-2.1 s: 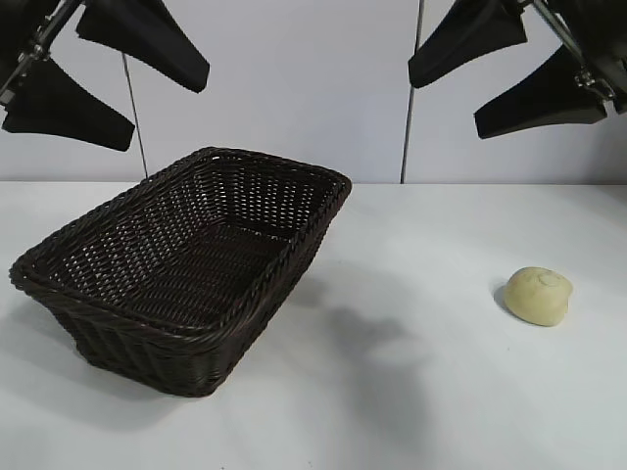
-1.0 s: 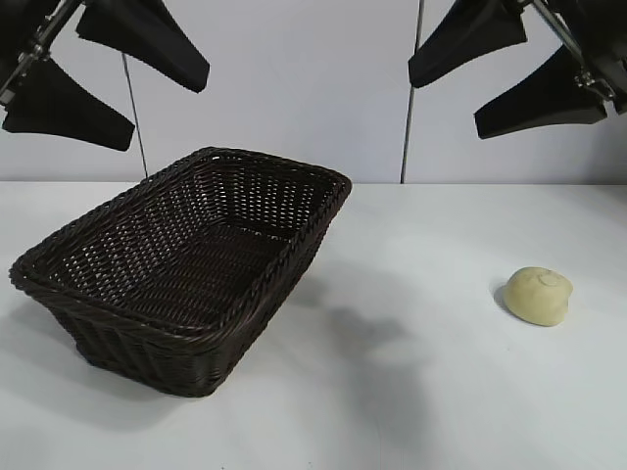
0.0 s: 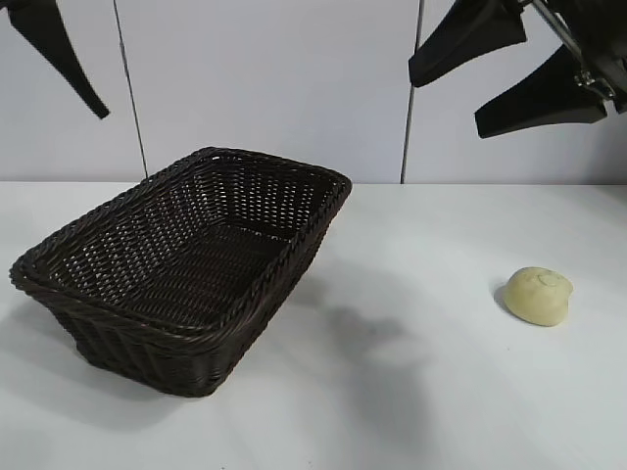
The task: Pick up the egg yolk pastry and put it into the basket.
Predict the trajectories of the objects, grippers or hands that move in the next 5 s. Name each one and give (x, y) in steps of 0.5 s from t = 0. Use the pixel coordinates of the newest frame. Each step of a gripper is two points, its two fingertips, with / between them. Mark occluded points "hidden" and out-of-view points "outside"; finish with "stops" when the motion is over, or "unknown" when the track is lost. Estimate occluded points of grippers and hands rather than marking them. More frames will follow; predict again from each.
dark brown wicker basket: (182, 270) (182, 270) (182, 270) (182, 270) (192, 271) (222, 256) (236, 233) (262, 218) (277, 222) (273, 261) (272, 287)
left gripper: (104, 117)/(0, 196) (81, 184)/(0, 261) (103, 252)/(6, 331) (126, 296)/(41, 375) (107, 313)/(76, 357) (106, 291)/(93, 314) (109, 254)/(95, 275) (123, 226)/(101, 235) (141, 207)/(116, 209) (152, 237)/(128, 236) (163, 257)/(120, 255)
right gripper: (412, 79)/(478, 130) (412, 79)/(478, 130) (413, 80)/(478, 130) (414, 82)/(479, 131) (414, 84)/(481, 133) (415, 86)/(482, 134) (417, 89)/(483, 136) (417, 91)/(484, 137) stops

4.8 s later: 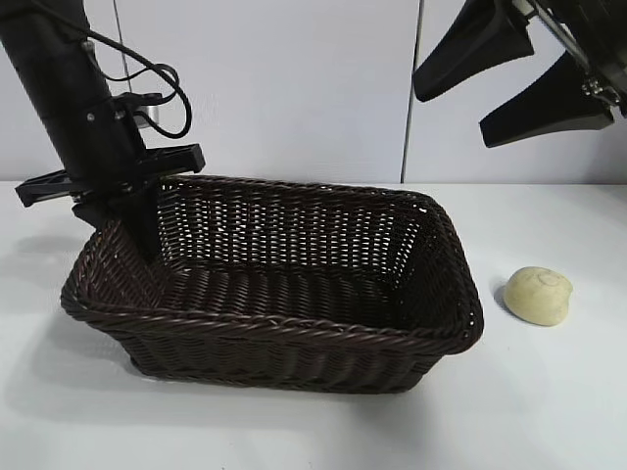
left gripper: (154, 262)/(130, 258) (179, 242)/(99, 245) (133, 177)/(54, 179) outside outside outside outside outside outside outside outside
right gripper: (416, 94)/(484, 140) (416, 95)/(484, 141) (416, 95)/(484, 141) (417, 96)/(484, 141) (418, 97)/(485, 142) (420, 104)/(488, 146) (420, 104)/(488, 146) (420, 105)/(487, 148) (421, 102)/(489, 144) (423, 99)/(493, 146) (474, 99)/(556, 133)

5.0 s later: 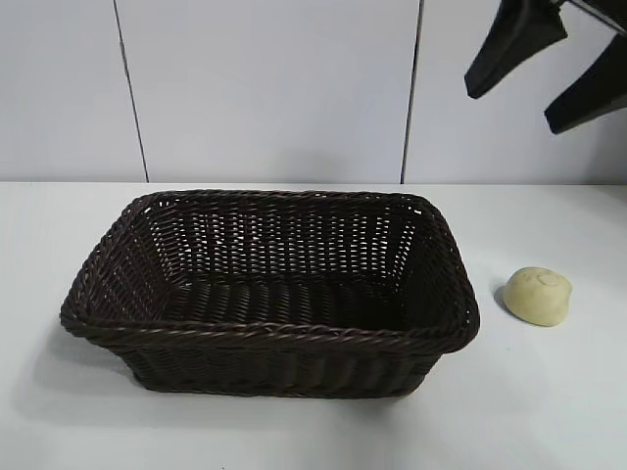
pale yellow egg yolk pastry: (538, 296) (538, 296) (538, 296) (538, 296) (540, 291) (561, 218) (578, 155) (552, 124) (420, 123) (295, 199) (277, 241)
right gripper: (470, 93)/(552, 128) (522, 165)/(601, 183) (541, 223)/(620, 238) (514, 270)/(589, 290) (525, 291)/(565, 291) (551, 223)/(579, 215) (568, 160)/(597, 150) (540, 126)/(574, 119) (407, 126)/(442, 119) (285, 206)/(320, 196) (269, 250)/(301, 239)

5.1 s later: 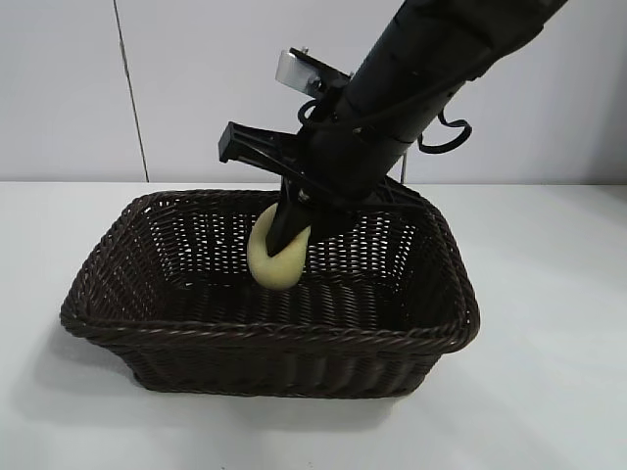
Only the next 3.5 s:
pale yellow egg yolk pastry: (278, 246) (279, 289) (280, 301) (280, 307) stops
right gripper: (270, 255)/(302, 244) (278, 234)/(326, 238) (314, 188)/(378, 185) (376, 150)/(447, 141) (539, 130)/(602, 129) (604, 169)/(625, 171) outside outside

